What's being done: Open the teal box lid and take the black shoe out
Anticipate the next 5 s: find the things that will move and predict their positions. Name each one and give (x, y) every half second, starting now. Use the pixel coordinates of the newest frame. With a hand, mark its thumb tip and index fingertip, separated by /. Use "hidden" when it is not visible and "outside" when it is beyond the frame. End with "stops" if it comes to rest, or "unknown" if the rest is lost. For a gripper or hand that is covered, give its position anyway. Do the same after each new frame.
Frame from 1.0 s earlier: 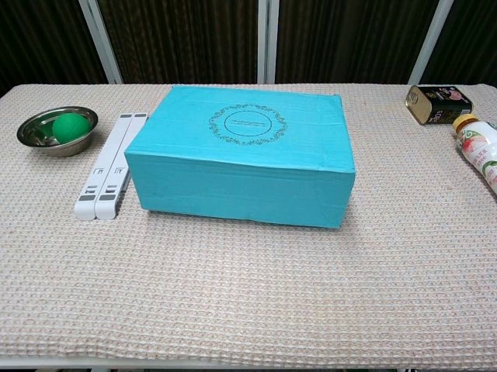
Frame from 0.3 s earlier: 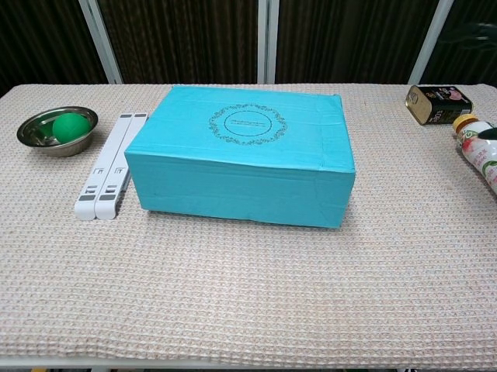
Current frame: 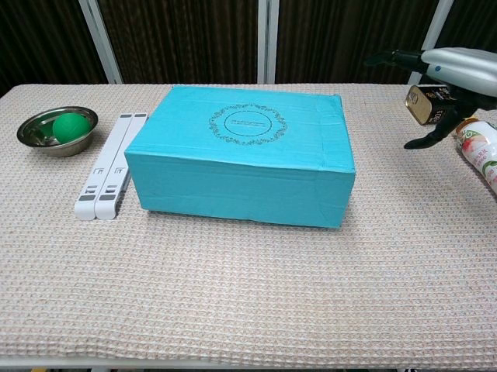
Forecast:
teal shoebox with hinged lid: (242, 155) (242, 155) (208, 157) (210, 124) (217, 124) (215, 146) (215, 146) (215, 146) (215, 146) (217, 146) (223, 146)
black shoe: hidden hidden hidden (225, 162) (226, 159) (223, 154) (223, 154) (223, 154) (223, 154) (221, 146) (177, 90)
left robot hand: outside outside outside outside outside outside outside (178, 133)/(219, 77) (195, 153)/(236, 109) (210, 159)/(236, 123) (175, 95)/(186, 50)
right robot hand: (405, 146)/(366, 63) (349, 155)/(305, 78) (318, 139)/(288, 112) (317, 90)/(330, 66) (310, 35)/(330, 37) (347, 10)/(369, 17) outside outside outside outside outside

